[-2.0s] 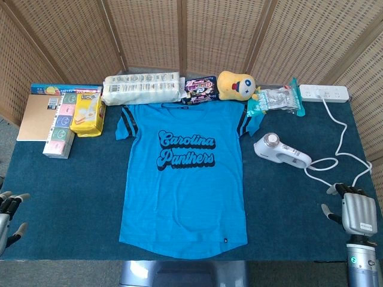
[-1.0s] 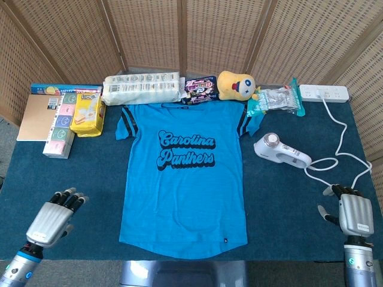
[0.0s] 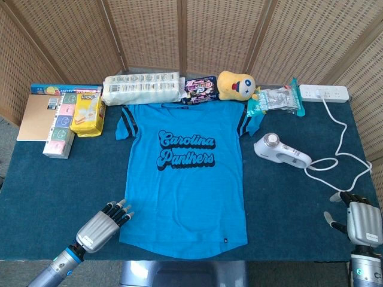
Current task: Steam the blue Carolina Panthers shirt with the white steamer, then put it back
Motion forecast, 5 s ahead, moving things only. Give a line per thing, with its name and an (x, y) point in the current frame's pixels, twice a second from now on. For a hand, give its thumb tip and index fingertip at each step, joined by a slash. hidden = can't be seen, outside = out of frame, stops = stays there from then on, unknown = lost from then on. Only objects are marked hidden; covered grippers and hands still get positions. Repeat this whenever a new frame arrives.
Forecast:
left robot hand: (115, 231)/(133, 213) (123, 233)/(143, 216) (130, 232)/(150, 215) (133, 234)/(149, 222) (131, 234)/(146, 225) (125, 236)/(138, 227) (124, 235)/(136, 227) (129, 232)/(140, 225) (134, 224)/(145, 215) (134, 224)/(146, 207) (132, 233)/(140, 210)
right robot hand: (325, 212)/(330, 200) (330, 214)/(336, 202) (335, 215)/(342, 203) (336, 215)/(343, 203) (337, 215)/(344, 203) (337, 216)/(344, 204) (338, 216)/(345, 204) (340, 216)/(347, 204) (342, 216)/(350, 204) (341, 216)/(348, 204) (339, 215)/(347, 203)

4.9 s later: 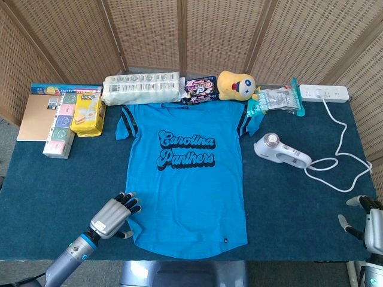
left robot hand: (132, 233)/(141, 209) (129, 235)/(139, 215) (130, 233)/(141, 216) (132, 233)/(140, 221) (131, 234)/(137, 223) (134, 224)/(138, 215) (133, 224)/(136, 214) (136, 223)/(139, 213) (138, 223)/(141, 213) stops
right robot hand: (339, 215)/(347, 203) (341, 216)/(348, 204) (343, 216)/(351, 204) (345, 216)/(353, 205) (345, 216)/(353, 204) (336, 209)/(344, 197) (306, 186)/(309, 169) (291, 167)/(293, 143) (289, 164)/(291, 139) (286, 161)/(288, 137) (289, 160)/(291, 140)

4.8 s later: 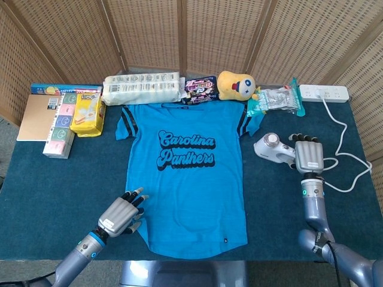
white handheld steamer: (281, 152) (282, 151) (282, 150) (281, 149) (280, 148) (277, 146) (277, 145) (282, 148) (282, 151) (279, 152) (276, 150)
right robot hand: (288, 160)/(289, 139) (292, 160)/(293, 141) (294, 160)/(296, 142) (293, 157)/(295, 141) (292, 156)/(293, 141) (287, 155)/(289, 141) (287, 153)/(289, 140) (294, 155)/(296, 142) (296, 158)/(297, 145) (293, 161)/(292, 146) (287, 160)/(287, 144)

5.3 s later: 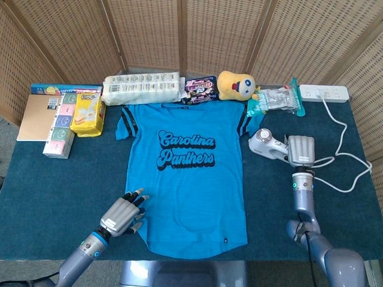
white handheld steamer: (275, 148) (277, 143) (270, 148) (253, 162) (235, 177) (217, 182) (210, 186) (218, 186) (220, 185) (211, 184) (212, 181)
right robot hand: (285, 158)/(285, 143) (285, 154)/(287, 140) (281, 159)/(283, 144) (265, 173)/(264, 157) (246, 186)/(244, 170) (230, 190)/(226, 175) (222, 194)/(218, 178) (231, 194)/(227, 178) (232, 192)/(228, 177) (223, 191)/(219, 176) (225, 188)/(221, 173)

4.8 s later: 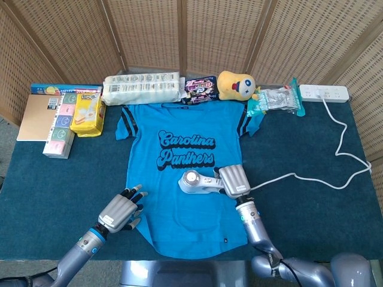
white handheld steamer: (207, 183) (220, 177) (228, 169) (224, 169) (219, 178) (218, 190) (218, 194) (221, 190) (223, 179) (215, 179) (204, 189)
right robot hand: (220, 190)/(215, 175) (233, 184)/(230, 170) (240, 176)/(239, 162) (236, 176)/(234, 162) (232, 185)/(229, 170) (231, 197)/(227, 182) (232, 199)/(229, 184) (235, 195)/(232, 180) (237, 184)/(234, 170) (228, 185)/(224, 171) (217, 196)/(212, 181)

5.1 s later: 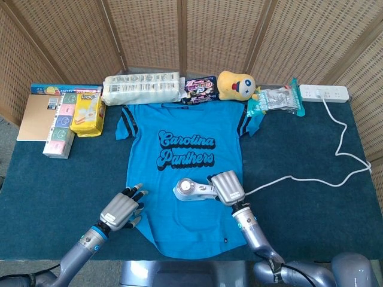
white handheld steamer: (202, 191) (206, 202) (215, 208) (223, 193) (234, 172) (251, 153) (269, 143) (278, 143) (278, 147) stops
right robot hand: (215, 198)/(209, 183) (221, 207)/(215, 192) (230, 213)/(224, 198) (237, 198)/(233, 182) (248, 178)/(248, 163) (265, 161)/(266, 146) (280, 152)/(283, 138) (289, 152)/(292, 139) (289, 157)/(291, 141) (290, 161)/(294, 127) (288, 164)/(294, 125)

